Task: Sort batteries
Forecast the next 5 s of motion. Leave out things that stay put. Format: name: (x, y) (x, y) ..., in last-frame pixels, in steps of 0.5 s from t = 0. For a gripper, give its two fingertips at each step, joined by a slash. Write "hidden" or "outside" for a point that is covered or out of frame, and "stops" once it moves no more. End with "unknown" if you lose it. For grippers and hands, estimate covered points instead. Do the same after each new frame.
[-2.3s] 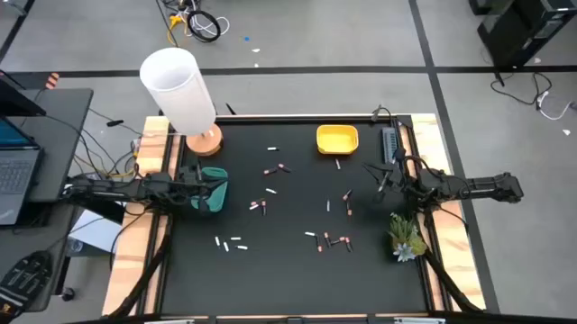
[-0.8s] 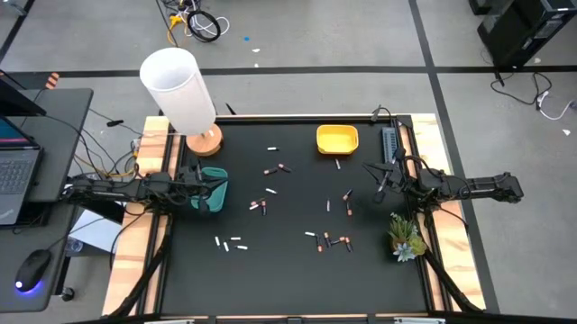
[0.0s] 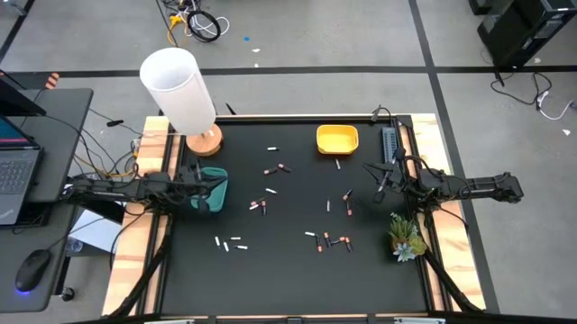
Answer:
left gripper: (226, 180)/(226, 177) (217, 165)/(216, 162) (210, 154)/(208, 151) (200, 141)/(197, 139) (206, 143)/(204, 141) (226, 175)/(225, 168) (245, 207)/(247, 194) (242, 227)/(248, 213) (239, 244)/(249, 229) (241, 249)/(251, 233) (240, 250)/(249, 233)
right gripper: (362, 166)/(364, 163) (366, 162)/(368, 159) (372, 154)/(374, 151) (366, 161)/(368, 158) (337, 161)/(338, 158) (331, 172)/(333, 166) (325, 184)/(327, 173) stops

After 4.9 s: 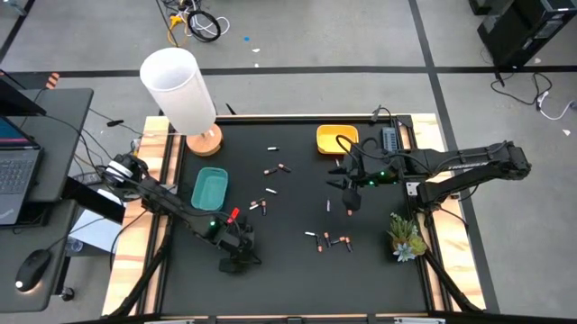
white battery: hidden hidden hidden hidden (243, 234) hidden hidden hidden hidden (229, 247) hidden
left gripper: (240, 250)/(250, 233) (240, 248)/(248, 234) (240, 243)/(247, 232) (237, 236)/(244, 226) (234, 236)/(243, 223) (233, 241)/(244, 227) (231, 244)/(242, 229) (229, 247)/(239, 232) (228, 242)/(238, 227) (230, 226)/(236, 213) (229, 236)/(241, 222)
right gripper: (325, 183)/(327, 172) (325, 183)/(327, 172) (325, 182)/(327, 172) (325, 180)/(327, 169) (324, 174)/(326, 164) (323, 171)/(325, 161) stops

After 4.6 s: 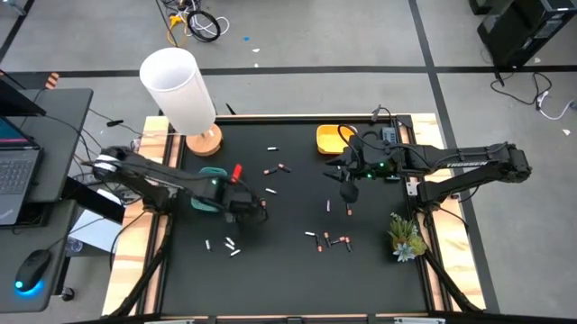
left gripper: (231, 223)/(236, 211) (229, 239)/(242, 225) (220, 246)/(234, 241) (218, 243)/(234, 241) (211, 242)/(232, 246) (202, 240)/(230, 252) (200, 239)/(238, 259) (201, 238)/(240, 260) (200, 236)/(238, 254) (200, 234)/(237, 251) (203, 231)/(240, 244)
right gripper: (323, 174)/(325, 163) (323, 168)/(325, 158) (320, 167)/(323, 156) (316, 176)/(318, 165) (315, 193)/(317, 183) (315, 212)/(317, 202) stops

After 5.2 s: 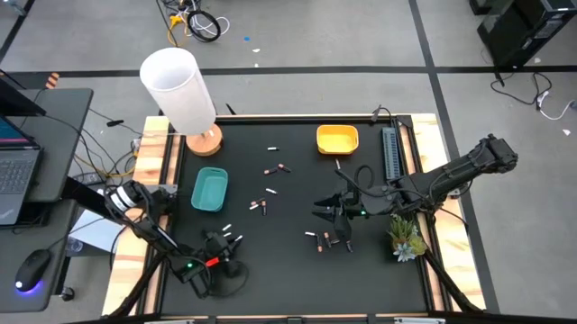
white battery: (238, 238) (243, 225) (219, 195) hidden hidden hidden hidden (206, 191) stops
white battery: (226, 228) (218, 213) hidden hidden (216, 213) stops
white battery: (226, 235) hidden hidden hidden (217, 216) stops
left gripper: (204, 229)/(242, 241) (215, 216)/(243, 229) (206, 189)/(221, 195) (201, 183)/(211, 184) (207, 190)/(213, 184) (209, 191)/(212, 183) (209, 191)/(214, 176) (205, 220)/(216, 209) (204, 239)/(219, 228) (206, 249)/(223, 238) (206, 249)/(224, 238)
right gripper: (312, 212)/(314, 203) (312, 212)/(314, 203) (311, 211)/(313, 202) (311, 210)/(313, 201) (310, 210)/(312, 201) (310, 209)/(312, 200) (310, 208)/(312, 199) (314, 217)/(315, 207) (316, 222)/(316, 211) stops

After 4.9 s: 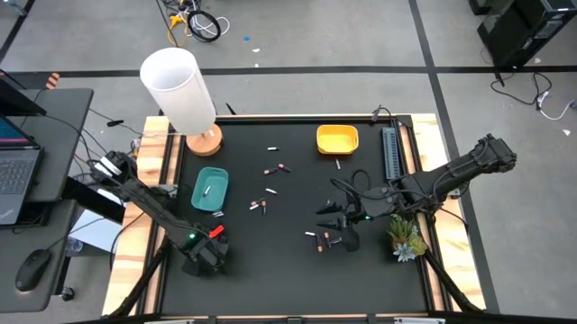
left gripper: (206, 249)/(224, 238) (206, 248)/(224, 238) (207, 241)/(226, 235) (208, 234)/(227, 231) (206, 232)/(227, 233) (204, 227)/(230, 237) (201, 221)/(233, 235) (200, 214)/(232, 229) (200, 213)/(231, 227) (202, 217)/(231, 232) (204, 215)/(232, 235)

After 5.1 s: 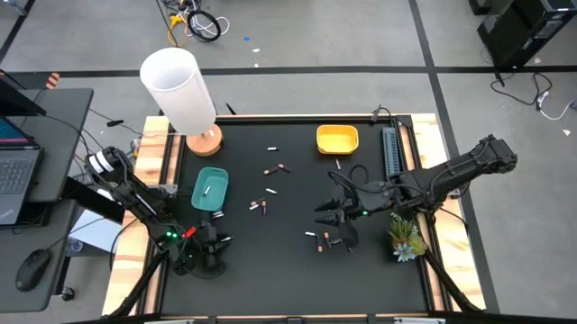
white battery: (225, 239) (229, 238) hidden hidden hidden hidden (208, 192) stops
left gripper: (205, 215)/(232, 236) (207, 212)/(235, 237) (207, 207)/(238, 228) (213, 202)/(243, 220) (212, 188)/(226, 193) (211, 193)/(222, 188) (217, 193)/(226, 179) (237, 187)/(243, 170) (250, 183)/(254, 166) (254, 183)/(257, 166) (257, 183)/(260, 166)
right gripper: (314, 221)/(314, 210) (314, 220)/(314, 209) (314, 219)/(314, 208) (314, 219)/(314, 208) (313, 220)/(313, 209) (312, 220)/(312, 209) (318, 219)/(318, 207) (334, 209)/(334, 196) (340, 202)/(342, 188) stops

